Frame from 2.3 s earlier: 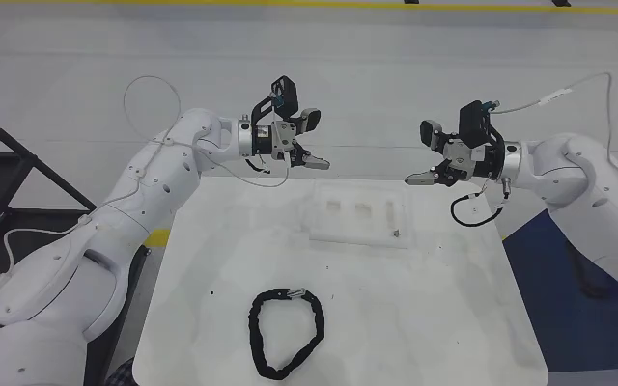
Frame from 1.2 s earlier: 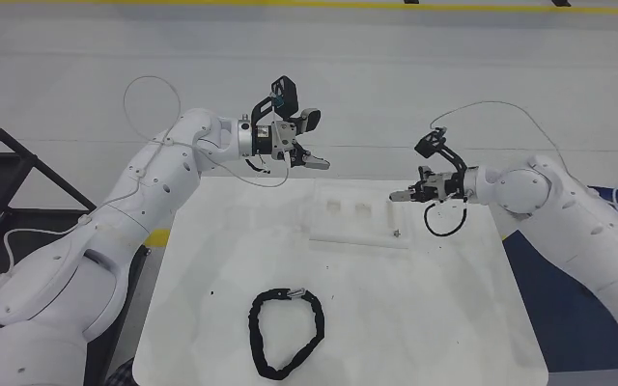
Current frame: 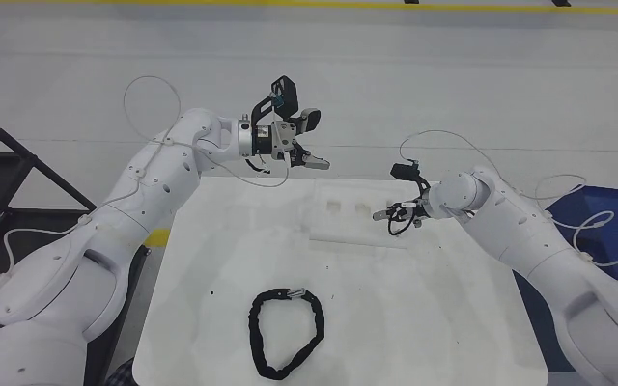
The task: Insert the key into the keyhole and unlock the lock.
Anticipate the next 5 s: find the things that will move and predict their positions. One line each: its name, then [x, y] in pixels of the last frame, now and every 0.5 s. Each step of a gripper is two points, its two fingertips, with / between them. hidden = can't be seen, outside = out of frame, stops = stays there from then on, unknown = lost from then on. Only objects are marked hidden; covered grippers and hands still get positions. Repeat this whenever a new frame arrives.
small silver key: [396, 234] [396, 234] [396, 234] [396, 234] [396, 234] [395, 233] [393, 230] [392, 222] [399, 214] [410, 207] [417, 205]
robot's right gripper: [371, 217]/[410, 219] [368, 221]/[410, 222] [372, 230]/[414, 231] [381, 233]/[403, 234] [382, 233]/[400, 234] [388, 234]/[397, 235] [390, 234]/[396, 235] [395, 228]/[396, 228] [393, 216]/[394, 216] [408, 203]/[408, 203] [417, 204]/[417, 205]

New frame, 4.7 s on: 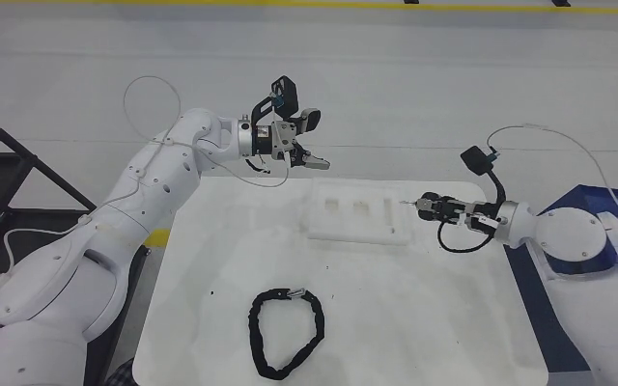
robot's left gripper: [319, 118]/[328, 170] [319, 118]/[328, 170] [324, 142]/[330, 195] [326, 191]/[327, 241] [316, 226]/[312, 277] [311, 233]/[306, 283] [313, 235]/[308, 285] [300, 253]/[291, 309] [291, 269]/[283, 325] [292, 270]/[286, 322] [295, 290]/[294, 297]

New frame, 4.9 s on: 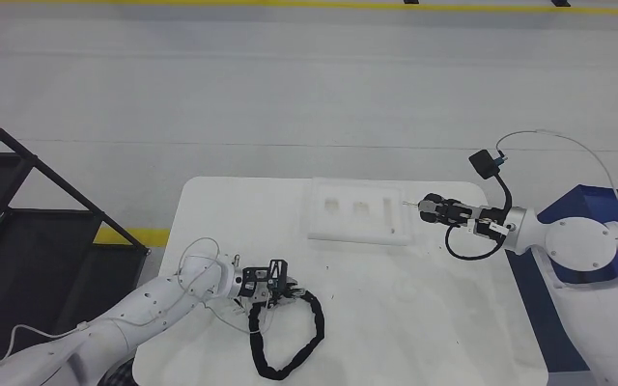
small silver key: [417, 205] [417, 205] [416, 206] [409, 217] [402, 228] [395, 238] [387, 245] [382, 250] [382, 249] [381, 248] [377, 244]
black fabric-covered chain lock: [286, 331] [288, 327] [298, 310] [309, 289] [320, 269] [331, 253] [338, 256] [342, 264] [342, 262] [339, 257] [339, 258]
robot's left gripper: [295, 286]/[293, 305] [303, 285]/[303, 287] [319, 273]/[319, 276] [337, 246]/[337, 249] [337, 233]/[337, 236] [344, 230]/[344, 234] [356, 245]/[356, 249] [357, 246]/[356, 250] [355, 246]/[354, 249] [351, 239]/[351, 242] [352, 238]/[352, 242]
robot's right gripper: [417, 204]/[417, 204] [417, 204]/[417, 204] [416, 205]/[417, 205] [406, 219]/[407, 219] [407, 226]/[407, 226] [394, 243]/[394, 243] [390, 248]/[390, 248] [384, 249]/[384, 248] [382, 248]/[383, 247] [382, 247]/[383, 247] [376, 245]/[376, 244]

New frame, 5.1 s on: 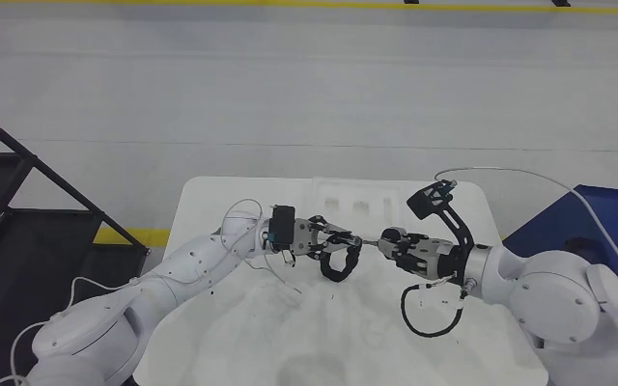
small silver key: [376, 243] [372, 243] [370, 242] [367, 239] [368, 235] [370, 231] [371, 237] [372, 242] [372, 246] [372, 247] [370, 255]
black fabric-covered chain lock: [339, 258] [340, 258] [340, 258] [339, 258] [339, 258] [339, 260] [334, 261] [334, 264] [335, 267] [338, 271] [341, 280]
robot's left gripper: [352, 238]/[352, 242] [353, 239]/[353, 242] [354, 239]/[354, 242] [355, 241]/[355, 244] [348, 222]/[349, 225] [354, 232]/[354, 235] [354, 240]/[354, 243] [355, 246]/[354, 249] [355, 251]/[355, 253] [357, 252]/[357, 255] [352, 259]/[352, 262]
robot's right gripper: [376, 243]/[376, 243] [371, 244]/[372, 243] [370, 242]/[371, 241] [362, 245]/[363, 244] [357, 260]/[388, 210] [362, 287]/[382, 218] [365, 284]/[384, 210] [370, 283]/[379, 215] [372, 252]/[373, 240] [371, 244]/[371, 243] [372, 258]/[378, 238]

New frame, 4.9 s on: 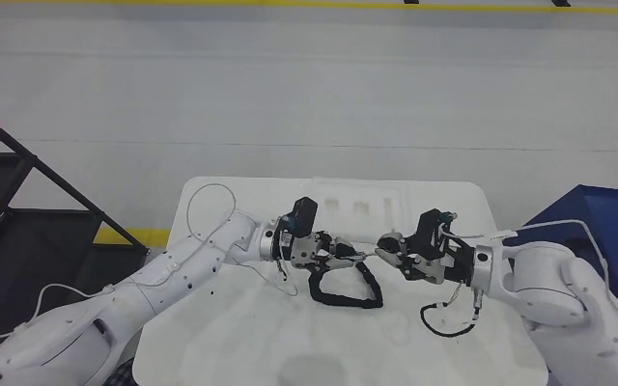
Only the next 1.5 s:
small silver key: [375, 254] [352, 261] [340, 272] [341, 273]
black fabric-covered chain lock: [344, 280] [332, 282] [326, 285] [326, 284]
robot's left gripper: [356, 259]/[355, 262] [334, 261]/[334, 263] [325, 248]/[325, 281] [330, 175]/[332, 228]
robot's right gripper: [373, 251]/[375, 247] [370, 285]/[389, 222] [355, 279]/[375, 219] [378, 232]/[394, 173]

